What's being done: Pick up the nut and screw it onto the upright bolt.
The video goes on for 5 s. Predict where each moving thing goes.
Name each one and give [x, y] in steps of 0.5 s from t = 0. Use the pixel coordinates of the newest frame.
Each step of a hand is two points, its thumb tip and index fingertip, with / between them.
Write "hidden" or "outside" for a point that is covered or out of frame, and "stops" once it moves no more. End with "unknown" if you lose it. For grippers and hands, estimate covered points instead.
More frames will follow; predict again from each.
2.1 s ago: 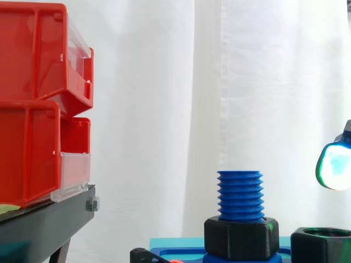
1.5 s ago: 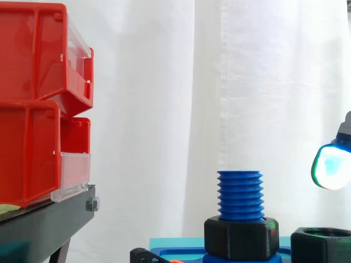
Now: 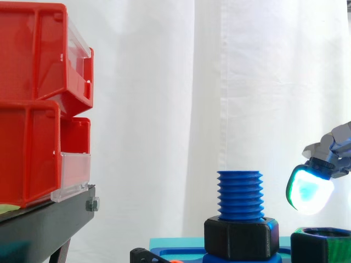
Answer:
black hex nut: [329, 248] [329, 248] [330, 248] [332, 249] [325, 224] [309, 169] [288, 132] [250, 105] [232, 109] [225, 136] [230, 148]
robot hand with glowing fingertips: [350, 203]/[305, 211] [350, 213]/[310, 224] [350, 224]/[315, 237] [350, 231]/[321, 245] [344, 209]/[317, 226] [328, 150]/[299, 185] [302, 107]/[277, 158] [265, 85]/[237, 130] [248, 89]/[221, 131] [241, 118]/[214, 154] [248, 130]/[218, 164]

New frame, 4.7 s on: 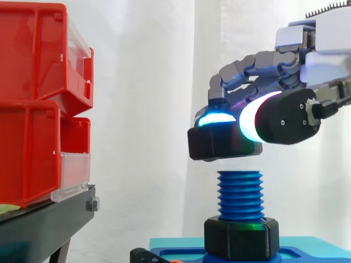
black hex nut: [225, 140] [234, 153] [235, 152] [236, 155] [237, 159] stops
robot hand with glowing fingertips: [242, 124]/[214, 158] [253, 134]/[220, 168] [256, 136]/[222, 178] [258, 139]/[224, 182] [259, 143]/[225, 187] [261, 146]/[227, 191] [262, 148]/[227, 194] [259, 139]/[219, 195] [250, 113]/[201, 191] [242, 63]/[180, 161] [241, 13]/[183, 137]

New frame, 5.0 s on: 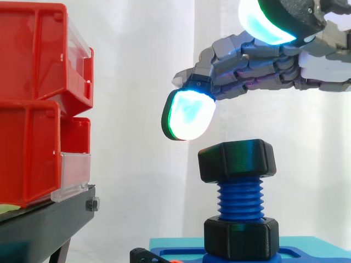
robot hand with glowing fingertips: [241, 13]/[183, 137] [245, 11]/[179, 137] [252, 17]/[180, 144] [258, 32]/[184, 155] [256, 46]/[190, 159] [252, 65]/[205, 166] [249, 84]/[219, 173] [240, 27]/[171, 117] [247, 21]/[170, 121] [248, 40]/[168, 142] [239, 84]/[169, 180]

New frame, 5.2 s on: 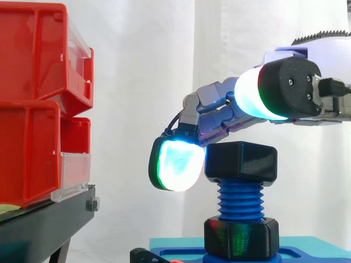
robot hand with glowing fingertips: [236, 94]/[173, 188] [231, 101]/[190, 190] [231, 113]/[207, 190] [229, 80]/[174, 159] [233, 54]/[154, 146] [254, 70]/[168, 173] [267, 106]/[185, 200] [262, 117]/[196, 201] [257, 128]/[206, 202] [252, 94]/[197, 172] [247, 30]/[177, 121]

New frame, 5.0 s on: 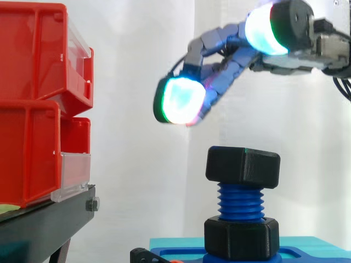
robot hand with glowing fingertips: [247, 30]/[177, 121] [256, 18]/[162, 128] [263, 39]/[168, 149] [264, 70]/[186, 168] [255, 97]/[233, 187] [250, 97]/[222, 184] [248, 67]/[190, 161] [248, 40]/[167, 145] [253, 58]/[178, 160] [251, 74]/[192, 166] [249, 86]/[204, 168]

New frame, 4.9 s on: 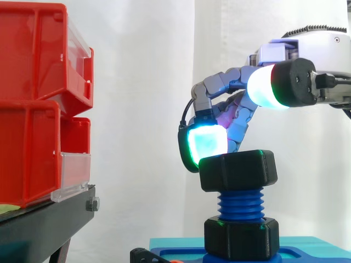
robot hand with glowing fingertips: [249, 87]/[209, 170] [247, 82]/[185, 159] [245, 62]/[160, 142] [254, 73]/[161, 158] [260, 95]/[175, 176] [258, 102]/[189, 182] [255, 101]/[205, 183] [255, 110]/[221, 189] [255, 69]/[232, 147] [250, 54]/[196, 140] [246, 55]/[163, 153]

